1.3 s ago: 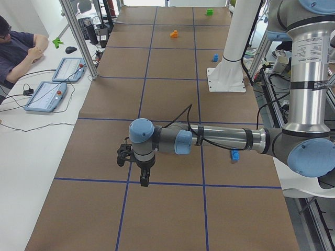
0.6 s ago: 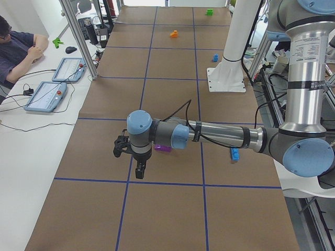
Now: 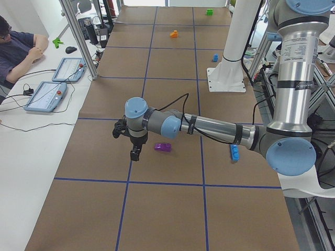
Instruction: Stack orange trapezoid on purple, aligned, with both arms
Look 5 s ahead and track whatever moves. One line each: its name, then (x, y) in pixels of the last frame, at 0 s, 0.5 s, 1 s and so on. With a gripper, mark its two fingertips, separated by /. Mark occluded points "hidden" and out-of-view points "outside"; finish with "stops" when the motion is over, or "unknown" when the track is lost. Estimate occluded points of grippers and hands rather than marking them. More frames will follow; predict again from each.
purple trapezoid block: (163, 147) (163, 147) (163, 147) (162, 146) (159, 135) (155, 125) (151, 108) (149, 81) (151, 74) stops
robot's left gripper: (137, 159)/(144, 144) (148, 148)/(150, 134) (160, 150)/(161, 137) (165, 153)/(166, 140) (167, 152)/(167, 144) (166, 140)/(167, 135) (154, 111)/(155, 107) (151, 81)/(153, 77) (155, 75)/(157, 72) (154, 76)/(156, 74) (154, 78)/(156, 75)

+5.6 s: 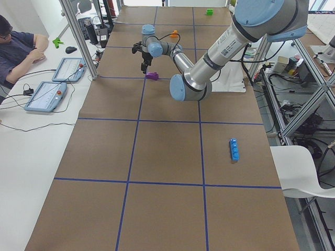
orange trapezoid block: (174, 34) hidden hidden hidden hidden hidden hidden hidden (156, 45) (153, 62) (152, 66)
robot's left gripper: (145, 74)/(150, 66) (141, 65)/(145, 58) (141, 67)/(145, 59) (141, 68)/(145, 60) (141, 70)/(145, 62) (141, 70)/(145, 63) (139, 72)/(143, 65) (128, 91)/(135, 83) (122, 117)/(131, 108) (120, 126)/(130, 117) (120, 127)/(130, 117)
robot's right gripper: (164, 6)/(164, 3) (167, 16)/(167, 13) (173, 28)/(172, 23) (176, 34)/(174, 30) (175, 37)/(174, 32) (176, 36)/(175, 34) (173, 32)/(173, 31) (161, 33)/(161, 31) (156, 48)/(157, 46) (152, 65)/(155, 62) (154, 70)/(156, 68)

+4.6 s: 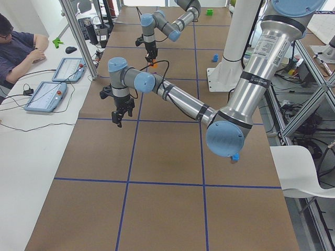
orange trapezoid block: (152, 64) (153, 67) (153, 69) (153, 71) stops
robot's left gripper: (120, 127)/(130, 117) (120, 127)/(130, 117) (120, 127)/(130, 117) (121, 128)/(131, 118) (121, 129)/(131, 119) (122, 129)/(131, 119) (122, 130)/(131, 120) (120, 130)/(130, 120) (119, 147)/(130, 135) (128, 168)/(137, 152) (137, 181)/(146, 164)
robot's right gripper: (152, 66)/(155, 64) (154, 71)/(156, 68) (153, 71)/(155, 69) (153, 72)/(155, 70) (154, 74)/(156, 71) (154, 76)/(157, 73) (153, 76)/(157, 72) (147, 65)/(153, 59) (147, 34)/(150, 29) (152, 11)/(151, 6) (163, 4)/outside

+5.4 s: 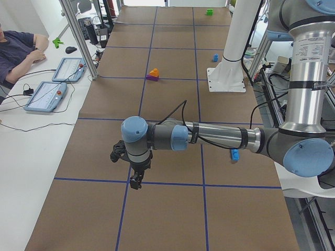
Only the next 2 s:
robot's left gripper: (139, 186)/(148, 168) (142, 189)/(150, 171) (146, 192)/(153, 173) stops

